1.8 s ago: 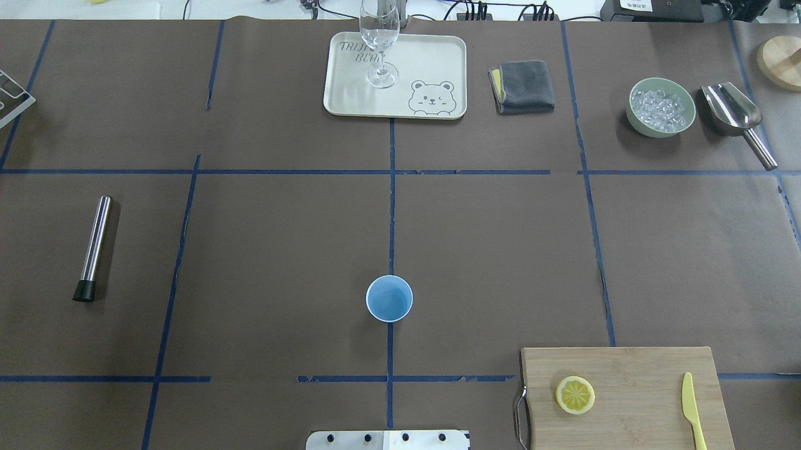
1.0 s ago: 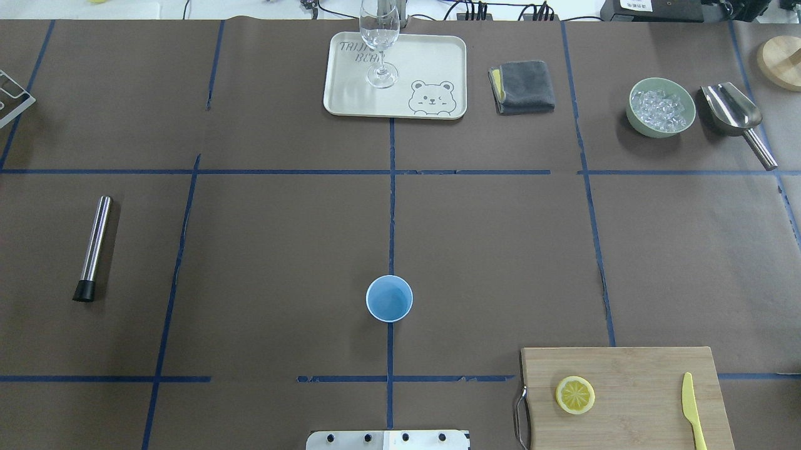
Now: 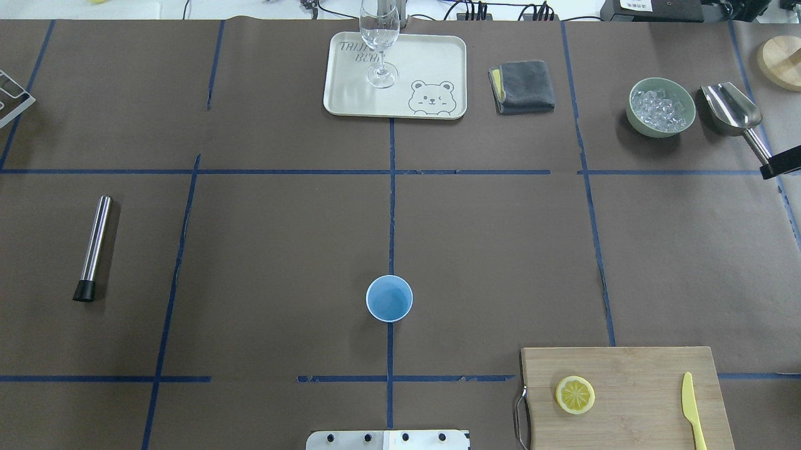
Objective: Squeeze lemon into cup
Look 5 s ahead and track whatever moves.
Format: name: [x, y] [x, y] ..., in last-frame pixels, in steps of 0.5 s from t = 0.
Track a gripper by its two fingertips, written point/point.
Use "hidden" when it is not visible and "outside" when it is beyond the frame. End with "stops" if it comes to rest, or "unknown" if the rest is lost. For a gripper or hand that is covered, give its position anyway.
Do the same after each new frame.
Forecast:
robot's right gripper: [728, 185]/[779, 178] [643, 241]/[696, 246] [572, 326]/[626, 333] [553, 373]/[605, 377] [554, 388]/[606, 389] [552, 402]/[604, 402] [552, 405]/[601, 405] [554, 404]/[595, 403] [556, 401]/[592, 401] stops

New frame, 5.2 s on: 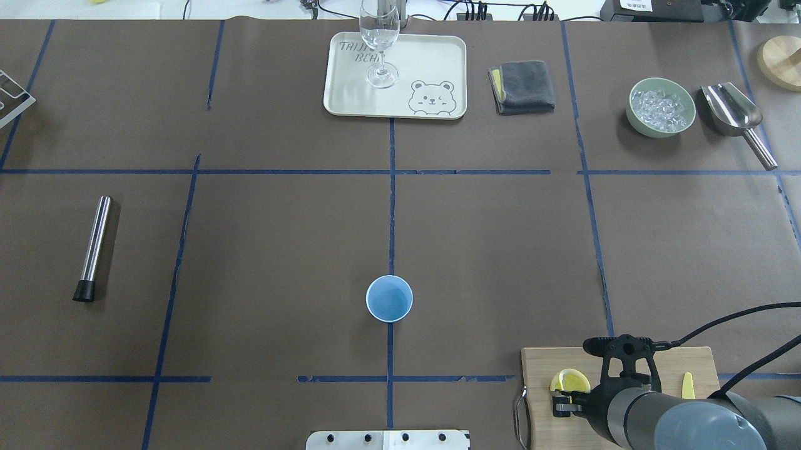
lemon slice: [571, 386] [571, 383] [575, 364] [544, 337] [481, 309] [433, 292] hidden [389, 304] stops
robot's left gripper: outside outside outside outside outside outside outside outside outside outside outside/[52, 181]
robot's right gripper: [559, 396]/[588, 396] [557, 393]/[588, 393] [558, 372]/[589, 374] [541, 347]/[572, 352] [438, 305]/[470, 310] [386, 290]/[417, 295] [379, 290]/[411, 294] [370, 288]/[414, 295] [379, 278]/[434, 287] [481, 219]/[539, 220] [642, 151]/[700, 146]

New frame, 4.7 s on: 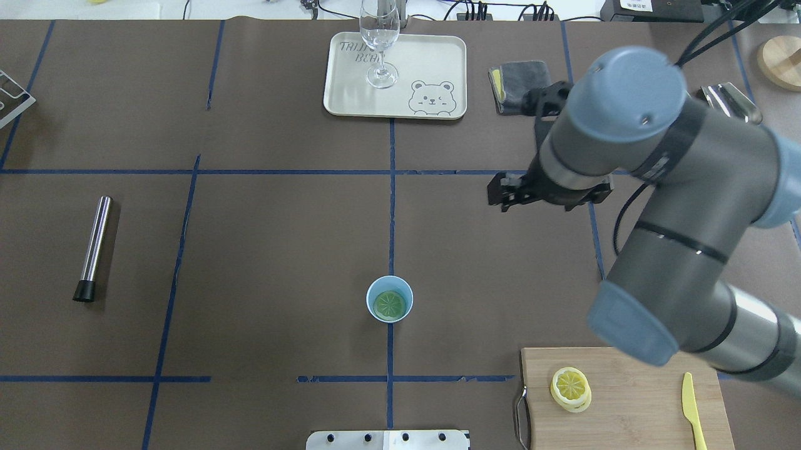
steel muddler with black tip: [94, 249] [94, 249] [94, 249] [94, 249] [94, 249] [94, 249] [93, 246] [110, 215] [157, 185] [228, 160] [291, 195]
robot's left gripper: outside [22, 200]/[75, 200] [61, 225]/[109, 224] [72, 222]/[118, 221] [71, 224]/[116, 223] [76, 226]/[114, 225] [93, 226]/[106, 225] [110, 203]/[123, 204] [143, 133]/[158, 136] [219, 128]/[235, 130] [293, 172]/[310, 174]
robot's right gripper: [539, 189]/[598, 185] [712, 141]/[765, 136] outside outside outside outside outside outside outside outside outside

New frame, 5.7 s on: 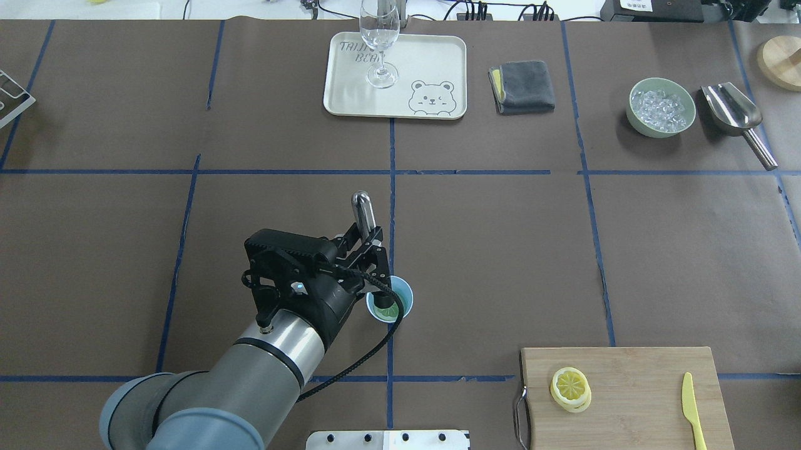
steel muddler with black tip: [372, 250] [381, 255] [384, 263] [384, 264] [383, 244] [360, 206] [253, 173] [162, 173] [92, 189] [35, 204] [40, 219]
robot's left gripper: [361, 227]/[379, 230] [370, 234]/[387, 238] [372, 244]/[388, 247] [374, 247]/[389, 250] [375, 230]/[392, 234] [355, 181]/[372, 186] [255, 145]/[268, 150] [125, 110]/[139, 112] [63, 139]/[80, 141] [30, 180]/[47, 181] [38, 202]/[53, 203]

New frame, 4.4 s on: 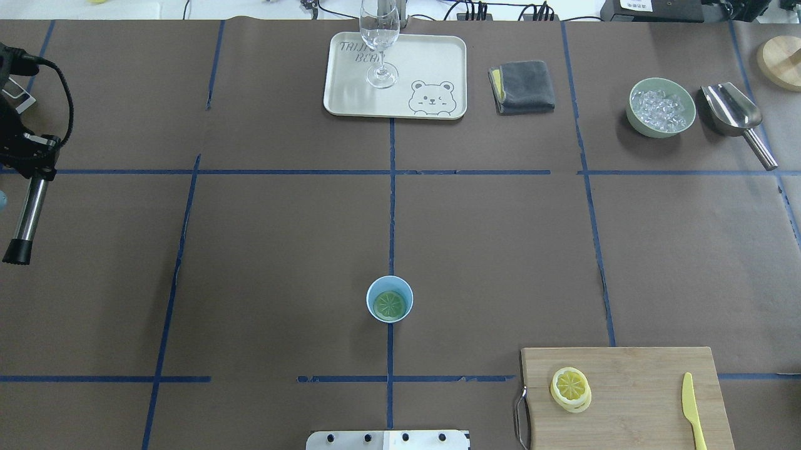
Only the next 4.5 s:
steel muddler with black tip: [34, 201] [39, 217] [44, 232] [50, 240] [57, 249] stops
robot's left gripper: [33, 174]/[51, 176] [36, 199]/[51, 200] [49, 217]/[64, 219] [50, 223]/[69, 225] [43, 191]/[91, 198] outside/[42, 122] outside outside outside outside

